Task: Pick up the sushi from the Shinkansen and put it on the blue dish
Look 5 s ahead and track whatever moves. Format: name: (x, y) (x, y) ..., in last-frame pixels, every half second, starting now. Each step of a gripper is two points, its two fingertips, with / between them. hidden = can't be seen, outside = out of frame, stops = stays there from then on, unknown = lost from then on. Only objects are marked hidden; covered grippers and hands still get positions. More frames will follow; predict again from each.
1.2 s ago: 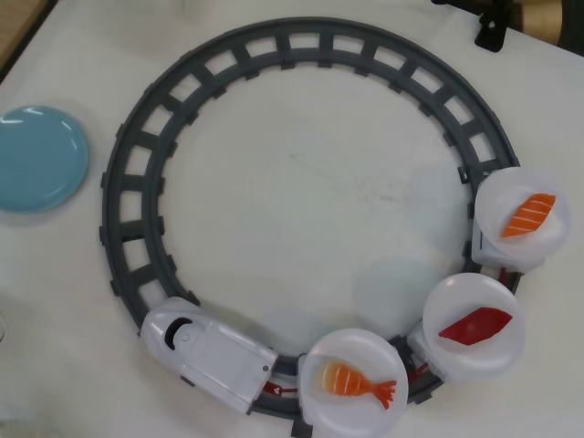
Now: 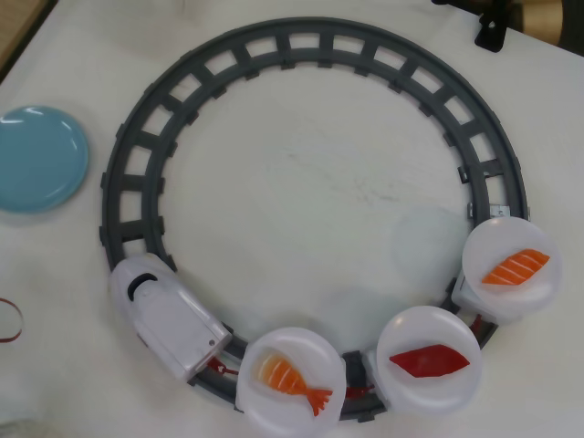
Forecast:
red tuna sushi: (429, 361) (407, 371) (384, 380) (359, 385) (333, 386) (307, 385) (284, 384) (246, 360) (197, 320) (147, 280) (85, 241)
white toy Shinkansen engine: (168, 316) (157, 298) (146, 279) (136, 258) (130, 237) (127, 216) (125, 195) (127, 176) (131, 159) (135, 142) (144, 125)
shrimp sushi: (292, 381) (268, 375) (242, 367) (218, 354) (197, 340) (177, 323) (160, 305) (148, 287) (140, 269) (131, 251) (124, 230)
striped salmon sushi: (516, 267) (506, 288) (493, 307) (479, 326) (462, 342) (442, 356) (420, 368) (396, 375) (373, 381) (349, 386) (324, 387)
white plate on train car: (292, 382) (268, 375) (244, 368) (223, 357) (204, 344) (183, 328) (166, 310) (154, 292) (144, 274) (134, 256) (126, 236)
white plate on train car: (429, 360) (407, 369) (384, 377) (359, 383) (334, 385) (309, 384) (284, 381) (261, 374) (239, 365) (218, 355) (197, 342)
white plate on train car: (511, 266) (501, 286) (490, 305) (477, 322) (461, 337) (441, 351) (421, 363) (399, 371) (376, 377) (353, 382) (329, 384)
white robot gripper: outside outside (148, 294)/(147, 322) (303, 349)/(269, 382) (299, 354)/(251, 405) (299, 334)/(253, 397) (290, 334)/(254, 392) (255, 319)/(227, 368) (208, 285)/(181, 330) (160, 252)/(135, 292) outside

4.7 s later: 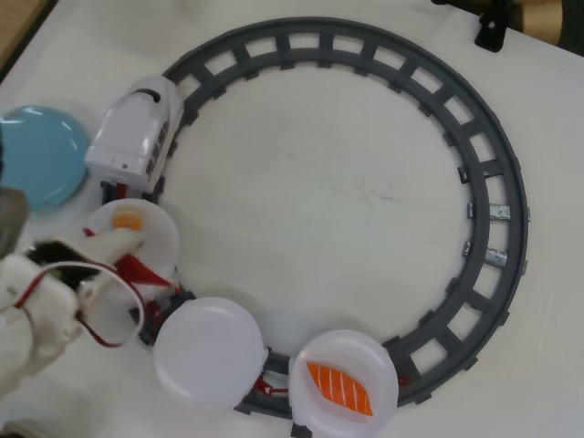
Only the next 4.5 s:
red tuna sushi: (128, 265) (57, 225) (0, 189) (0, 166) (0, 143) (30, 141) (32, 138) stops
white toy Shinkansen engine: (137, 135) (148, 118) (159, 101) (172, 88) (185, 74) (202, 61) (220, 52) (238, 43) (256, 36) (276, 30)
shrimp sushi: (128, 244) (122, 221) (118, 198) (120, 176) (121, 153) (127, 132) (135, 112) (143, 94) (155, 77) (169, 61)
striped salmon sushi: (339, 388) (314, 387) (288, 385) (262, 377) (236, 370) (214, 359) (192, 343) (172, 327) (156, 309) (141, 288)
white plate on train car: (130, 248) (123, 227) (119, 206) (120, 184) (121, 162) (126, 141) (135, 121) (145, 103) (157, 87) (170, 70)
white plate on train car: (209, 351) (190, 336) (171, 320) (157, 301) (142, 282) (132, 261) (125, 240) (120, 219) (119, 196) (120, 174)
white plate on train car: (344, 384) (319, 384) (294, 382) (269, 376) (244, 370) (222, 359) (201, 344) (181, 330) (164, 313) (150, 293)
white robot gripper: (141, 238)/(117, 276) outside outside outside outside (18, 126)/(22, 160) (8, 111)/(13, 153) outside outside outside

